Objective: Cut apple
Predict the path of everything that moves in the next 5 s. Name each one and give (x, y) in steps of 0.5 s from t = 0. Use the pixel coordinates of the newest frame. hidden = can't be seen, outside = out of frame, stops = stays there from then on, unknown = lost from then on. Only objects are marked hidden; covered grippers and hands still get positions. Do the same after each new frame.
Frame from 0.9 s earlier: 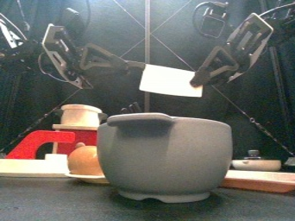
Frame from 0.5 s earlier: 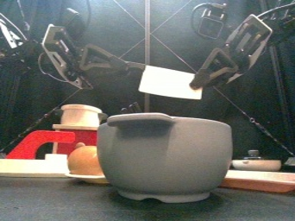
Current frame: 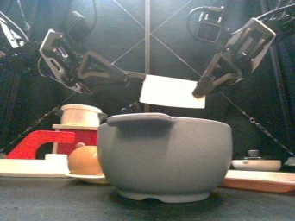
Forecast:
toy knife with white blade: (160, 89) (162, 107) (161, 112) (161, 117) (162, 117) (162, 119) stops
robot's left gripper: (113, 74) (115, 94) (111, 104) (111, 105) (114, 105) stops
robot's right gripper: (205, 87) (211, 106) (211, 110) (212, 111) (212, 111) (213, 112) (212, 112) (210, 112) (210, 114) stops

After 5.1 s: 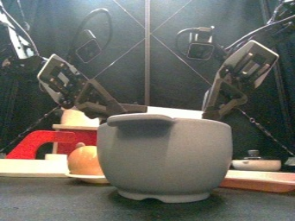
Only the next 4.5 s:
toy knife with white blade: (161, 120) (161, 120) (162, 124) hidden hidden hidden hidden hidden hidden (167, 111)
robot's left gripper: (113, 106) (113, 108) (114, 111) (115, 119) (115, 126) (114, 130) (114, 134) (112, 138) (115, 138) (120, 108)
robot's right gripper: (212, 114) (212, 114) (215, 120) (217, 124) (218, 128) (218, 130) (218, 134) (218, 135) (222, 144) (219, 121)

